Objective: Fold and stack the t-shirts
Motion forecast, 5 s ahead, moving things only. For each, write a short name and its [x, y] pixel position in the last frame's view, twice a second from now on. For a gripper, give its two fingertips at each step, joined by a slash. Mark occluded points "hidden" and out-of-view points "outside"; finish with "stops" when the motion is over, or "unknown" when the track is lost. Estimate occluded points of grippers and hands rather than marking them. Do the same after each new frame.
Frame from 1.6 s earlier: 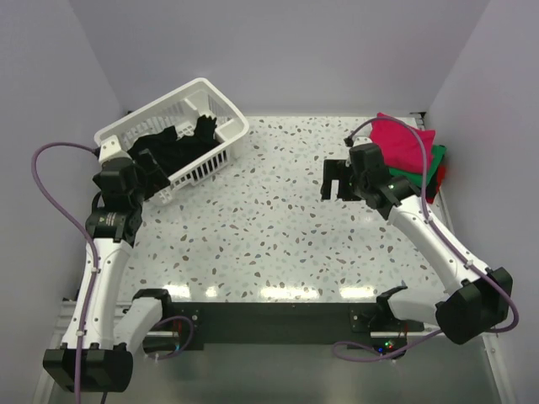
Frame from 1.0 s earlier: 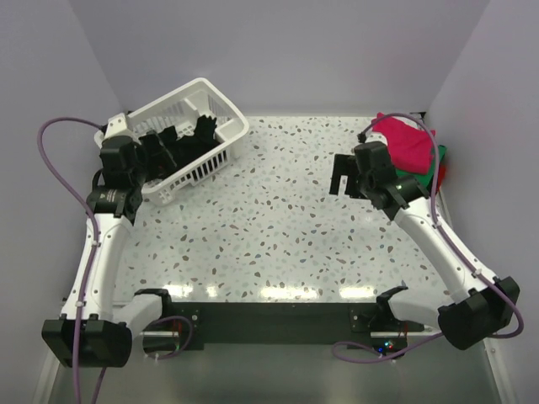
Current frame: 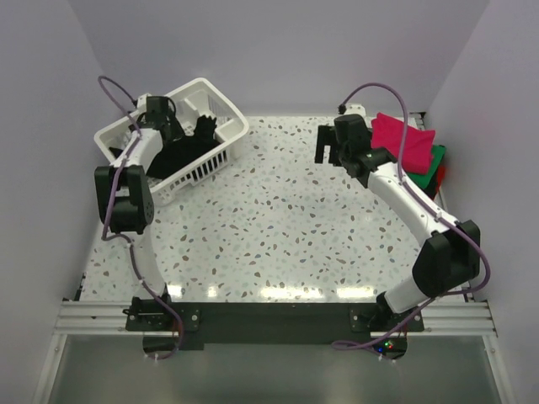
black t-shirt: [173, 151] [178, 140] [183, 128] [205, 110] [242, 143] [253, 215] [253, 215] [253, 215] [264, 208] [290, 195] [307, 197]
robot's left gripper: [150, 148]/[174, 135] [157, 149]/[158, 148] [165, 122]/[167, 121] [204, 72]/[205, 72] [226, 121]/[242, 125] [205, 187]/[230, 190] [178, 203]/[208, 202] [163, 201]/[192, 190] [175, 201]/[184, 196] [215, 203]/[226, 200] [219, 181]/[250, 181]
robot's right gripper: [322, 153]/[352, 154] [325, 150]/[355, 152] [324, 150]/[353, 152] [329, 149]/[359, 151] [339, 164]/[370, 170] [338, 203]/[366, 212] [316, 214]/[345, 217] [269, 225]/[295, 218] [271, 223]/[272, 223] [340, 182]/[340, 182] [329, 195]/[329, 195]

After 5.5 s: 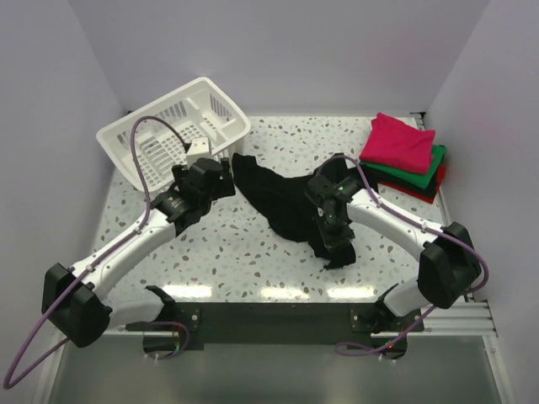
black t-shirt: [307, 205] [307, 207] [307, 207] [304, 191] [300, 168] [285, 179] [291, 212] [291, 212] [291, 212] [295, 215] [301, 218]
robot's left gripper: [196, 184]/[227, 180] [235, 167]/[263, 171] [252, 171]/[275, 174] [265, 178]/[266, 179] [250, 129]/[250, 129] [206, 214]/[221, 210] [191, 225]/[213, 217] [210, 222]/[227, 216] [201, 217]/[219, 212] [178, 237]/[196, 225] [169, 249]/[187, 234]
robot's right gripper: [333, 253]/[334, 253] [339, 235]/[364, 236] [329, 214]/[351, 217] [339, 215]/[340, 215] [354, 157]/[354, 157] [374, 217]/[377, 218] [347, 202]/[364, 207] [338, 212]/[354, 217] [300, 184]/[316, 186] [270, 189]/[284, 190] [302, 200]/[316, 202]

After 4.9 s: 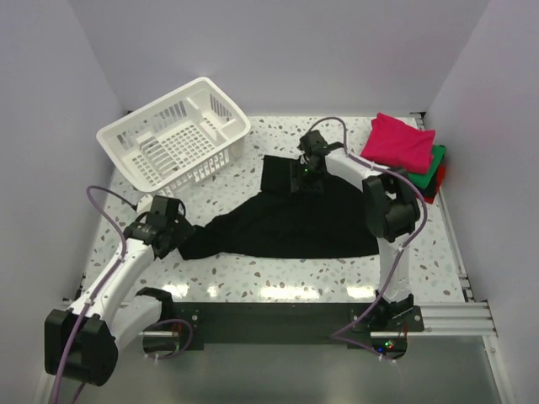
black t-shirt: [299, 218] [307, 220] [310, 221] [310, 221] [308, 216] [295, 211] [291, 211] [290, 213] [301, 247] [300, 250] [299, 252]
robot's left gripper: [170, 248]/[188, 232] [175, 240]/[187, 231] [185, 233]/[195, 227] [195, 232]/[198, 231] [186, 211]/[186, 211] [157, 214]/[157, 214] [155, 233]/[155, 233] [154, 237]/[154, 237] [149, 238]/[149, 238] [156, 230]/[156, 230] [160, 229]/[160, 229]
robot's right gripper: [292, 198]/[306, 199] [309, 202]/[322, 204] [308, 202]/[322, 204] [308, 201]/[322, 204] [314, 199]/[315, 199] [329, 210]/[330, 210] [299, 176]/[312, 177] [303, 181]/[304, 181] [329, 229]/[329, 229] [313, 174]/[325, 174] [304, 174]/[317, 174]

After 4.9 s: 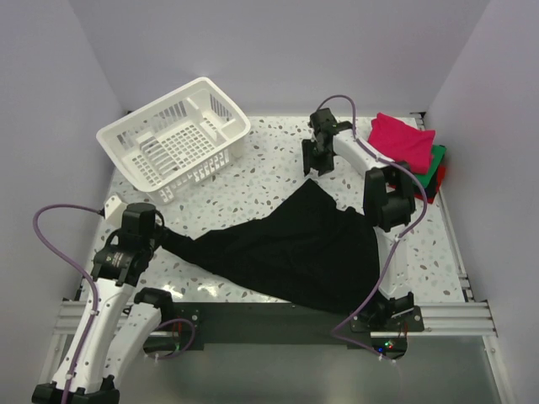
black t-shirt: [299, 252] [299, 252] [299, 252] [303, 246] [308, 151] [290, 135] [295, 170] [292, 167] [290, 167] [288, 167] [286, 216]
robot's left gripper: [160, 228]/[160, 228] [162, 228]/[162, 228] [162, 228]/[162, 228] [167, 218]/[167, 218] [155, 99]/[155, 99] [103, 82]/[103, 82] [126, 44]/[126, 44] [188, 43]/[188, 43] outside outside [235, 66]/[241, 65]
robot's right gripper: [305, 175]/[318, 175] [304, 182]/[316, 181] [310, 183]/[314, 183] [316, 179]/[316, 179] [387, 71]/[387, 71] [460, 55]/[460, 55] [457, 52]/[457, 52] [405, 72]/[406, 72] [507, 44]/[507, 44] outside [405, 109]/[407, 109]

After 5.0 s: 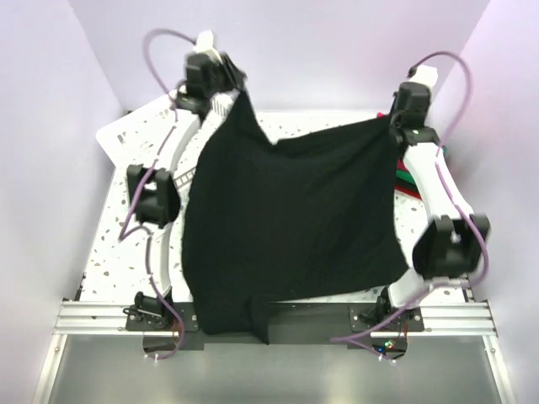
black t-shirt: [286, 221] [284, 226] [284, 226] [284, 226] [287, 220] [291, 208] [292, 203] stops
robot's left gripper: [238, 77]/[246, 75] [244, 86]/[264, 85] [231, 195]/[250, 193] [219, 225]/[241, 222] [221, 213]/[243, 212] [229, 189]/[250, 192] [234, 183]/[255, 186] [228, 183]/[251, 184] [206, 250]/[226, 246] [203, 270]/[222, 265] [212, 269]/[213, 269]
robot's right gripper: [401, 114]/[405, 115] [369, 111]/[399, 116] [326, 184]/[352, 186] [323, 215]/[348, 220] [324, 208]/[348, 216] [325, 195]/[349, 204] [324, 188]/[348, 194] [309, 197]/[334, 199] [312, 215]/[337, 217] stops

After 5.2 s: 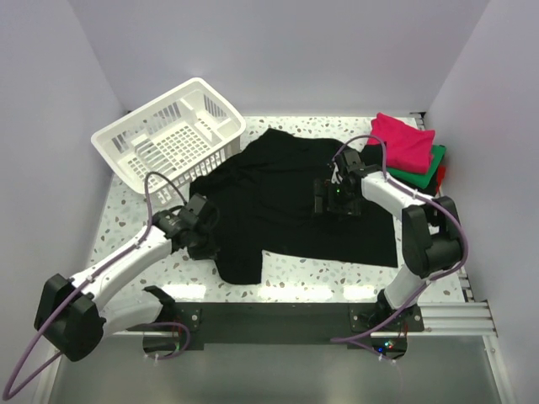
robot's left gripper: [214, 257]/[215, 257] [206, 251]/[222, 246] [199, 284]/[214, 278] [204, 286]/[213, 283] [202, 286]/[212, 282] [199, 287]/[210, 284] [201, 291]/[212, 288] [212, 289]/[212, 289] [222, 259]/[222, 259] [219, 248]/[219, 248] [221, 247]/[221, 247]
robot's right gripper: [313, 216]/[338, 219] [314, 220]/[338, 222] [314, 220]/[339, 223] [314, 221]/[339, 223] [314, 221]/[339, 223] [313, 221]/[338, 223] [311, 218]/[335, 221] [311, 218]/[335, 220] [344, 219]/[369, 228] [387, 240]/[407, 253] [386, 252]/[401, 264]

